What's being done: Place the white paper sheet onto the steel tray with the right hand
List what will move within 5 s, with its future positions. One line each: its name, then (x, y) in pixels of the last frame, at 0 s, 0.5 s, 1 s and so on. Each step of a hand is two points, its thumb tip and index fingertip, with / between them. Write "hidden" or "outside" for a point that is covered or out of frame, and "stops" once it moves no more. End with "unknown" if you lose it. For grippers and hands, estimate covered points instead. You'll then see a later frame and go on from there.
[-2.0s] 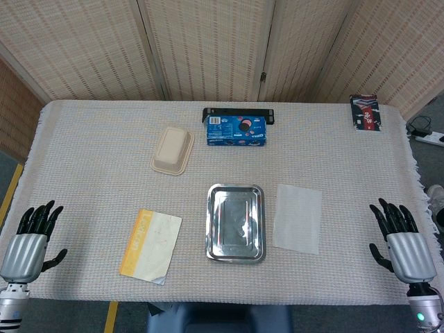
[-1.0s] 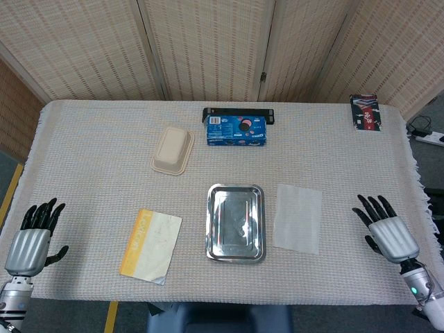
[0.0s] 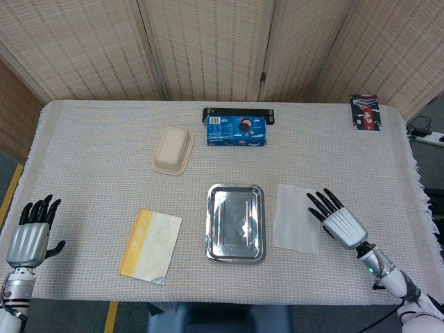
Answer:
white paper sheet: (298, 219) (298, 219) (298, 219) (296, 219) (291, 216) (296, 222) (298, 222) (295, 221) (291, 218) (291, 213) (287, 208)
right robot hand: (324, 227)/(308, 208) (325, 230)/(312, 212) (324, 229)/(311, 211) (318, 228)/(305, 210) (313, 225)/(299, 209) (312, 223)/(306, 214) (314, 220)/(310, 213) (313, 218)/(309, 211) (310, 216)/(305, 209) (310, 213)/(306, 204) (305, 213)/(300, 201)

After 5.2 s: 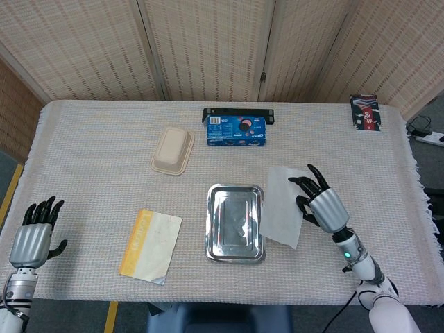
white paper sheet: (285, 206) (266, 215) (256, 222) (248, 223) (243, 223) (241, 222) (239, 222) stops
left robot hand: (66, 240)/(63, 200) (65, 240)/(61, 200) (64, 239)/(60, 200) (64, 239)/(60, 200) (65, 240)/(60, 200) (65, 240)/(59, 200) (65, 240)/(60, 200) (63, 237)/(59, 199) (58, 233)/(58, 200) (55, 231)/(57, 200) (55, 231)/(58, 201)
right robot hand: (303, 214)/(298, 200) (287, 219)/(281, 206) (276, 223)/(269, 210) (268, 223)/(260, 211) (264, 222)/(255, 210) (262, 221)/(253, 209) (259, 219)/(250, 208) (260, 223)/(238, 200) (259, 229)/(230, 198) (259, 227)/(231, 197) (262, 224)/(234, 195)

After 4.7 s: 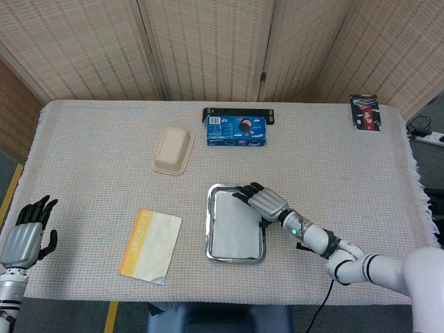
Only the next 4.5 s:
left robot hand: (54, 230)/(57, 200) (55, 231)/(59, 201) (55, 231)/(61, 202) (53, 231)/(60, 202) (53, 230)/(56, 200) (53, 232)/(57, 201) (53, 232)/(57, 200) (53, 232)/(56, 201) (54, 232)/(58, 201) (62, 236)/(68, 205)
right robot hand: (260, 224)/(232, 195) (264, 224)/(236, 195) (266, 222)/(240, 193) (264, 229)/(238, 198) (274, 244)/(249, 223) (281, 247)/(257, 227) (283, 250)/(261, 231) (278, 249)/(255, 230) (293, 232)/(273, 206) (350, 227)/(344, 193)

